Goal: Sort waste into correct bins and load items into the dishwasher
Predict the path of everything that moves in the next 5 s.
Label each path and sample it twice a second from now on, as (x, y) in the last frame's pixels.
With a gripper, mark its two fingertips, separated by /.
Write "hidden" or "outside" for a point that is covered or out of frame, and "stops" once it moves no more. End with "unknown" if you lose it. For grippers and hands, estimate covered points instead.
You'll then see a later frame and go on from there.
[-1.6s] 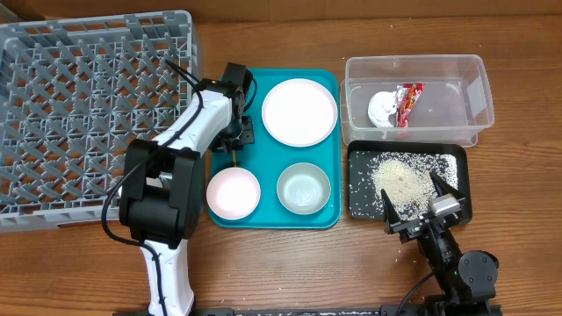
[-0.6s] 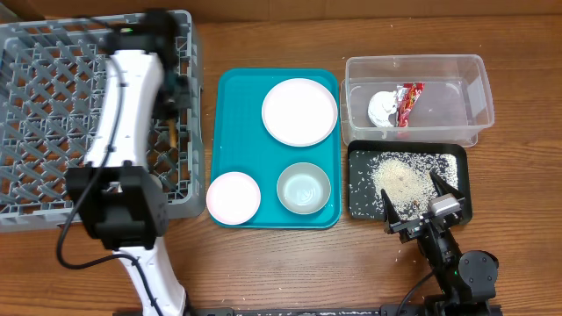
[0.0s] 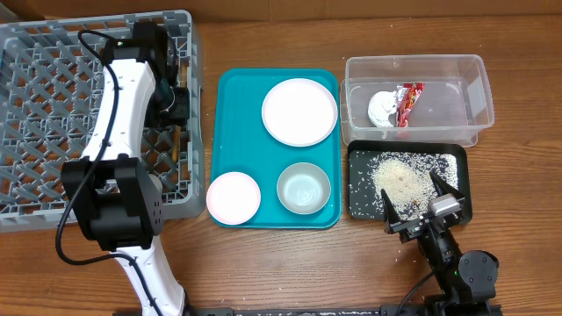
grey bowl: (303, 188) (303, 188) (303, 188) (303, 188) (303, 188) (303, 188) (303, 188) (303, 188) (303, 188) (305, 188) (259, 151)
robot's left gripper: (166, 127)/(182, 126) (192, 88)/(224, 89) (238, 124)/(267, 125) (225, 161)/(225, 161) (199, 172)/(199, 172) (201, 157)/(223, 153) (254, 108)/(282, 107) (276, 161)/(295, 166) (276, 181)/(283, 182) (280, 181)/(283, 181) (259, 148)/(259, 148)

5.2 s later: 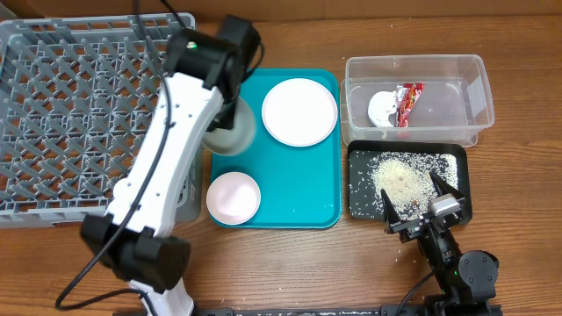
grey bowl: (228, 126) (180, 115) (131, 104) (124, 109) (127, 118) (127, 124) (132, 130) (133, 133) (154, 116) (158, 83) (136, 56)
robot's left gripper: (196, 123)/(196, 123) (105, 100)/(105, 100) (105, 106)/(105, 106) (118, 117)/(118, 117) (118, 122)/(118, 122) (112, 129)/(112, 129) (122, 137)/(122, 137) (118, 146)/(118, 146) (125, 132)/(125, 132) (136, 58)/(136, 58) (91, 75)/(91, 75)

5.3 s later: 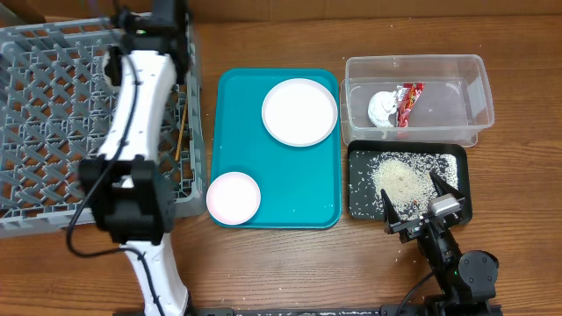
grey bowl: (123, 67) (131, 75) (133, 84) (137, 89) (140, 91) (155, 94) (169, 95) stops
robot's left gripper: (109, 74)/(109, 74) (117, 73)/(117, 73) (124, 83)/(124, 83) (124, 86)/(124, 86) (130, 90)/(130, 90) (158, 119)/(168, 122) (206, 127)/(223, 128) (229, 143)/(243, 143) (201, 166)/(215, 165) (176, 173)/(193, 173) (191, 161)/(208, 159)

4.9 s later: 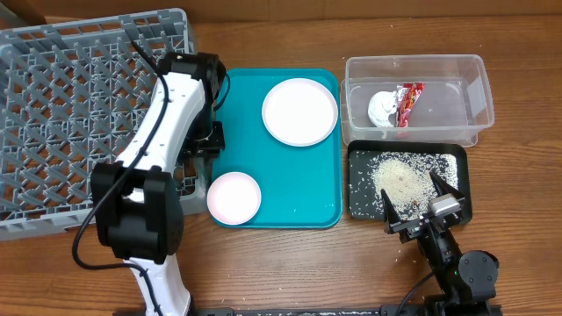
grey dish rack: (95, 124) (95, 124) (95, 124) (95, 123) (95, 122) (96, 115) (99, 104) (102, 104) (104, 109) (101, 115) (98, 117)
robot's left gripper: (189, 165)/(204, 164) (195, 156)/(209, 152) (196, 164)/(204, 162) (190, 168)/(208, 164) (195, 172)/(196, 172) (186, 176)/(188, 176) (163, 166)/(184, 171) (178, 165)/(200, 169) (184, 173)/(185, 173) (189, 173)/(190, 173) (189, 172)/(191, 171)

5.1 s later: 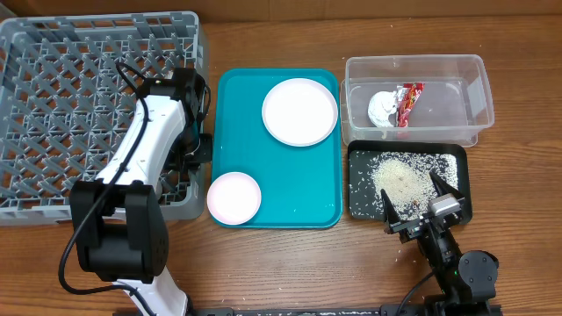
pink bowl: (234, 197) (234, 197) (234, 197) (234, 197) (234, 197) (238, 197) (260, 194) (260, 194) (200, 158) (139, 122) (94, 92)
robot's left gripper: (189, 171)/(190, 171) (187, 166)/(188, 166) (163, 164)/(203, 168) (165, 110)/(212, 106) (229, 164)/(246, 165) (255, 195)/(256, 195) (276, 187)/(278, 187) (220, 191)/(242, 190) (236, 198)/(236, 198) (141, 128)/(142, 128) (69, 105)/(69, 105)

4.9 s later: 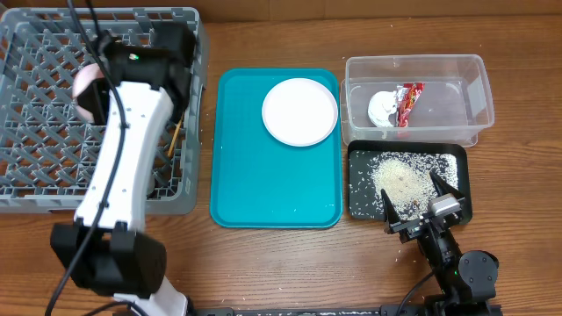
pink bowl: (91, 93) (104, 86) (112, 84) (113, 88) (111, 93) (111, 96) hidden (136, 115) stops
white plate: (299, 112) (299, 112) (299, 112) (299, 112) (299, 112) (299, 112) (299, 112) (299, 112) (294, 112) (257, 107) (220, 102)
robot's left gripper: (77, 103)/(77, 103) (91, 91)/(91, 91) (99, 86)/(100, 86) (100, 90)/(100, 90) (96, 90)/(96, 90) (101, 105)/(108, 107) (122, 116)/(148, 113) (212, 95)/(240, 92) (257, 112)/(280, 112) (264, 125)/(264, 125) (180, 89)/(180, 89)

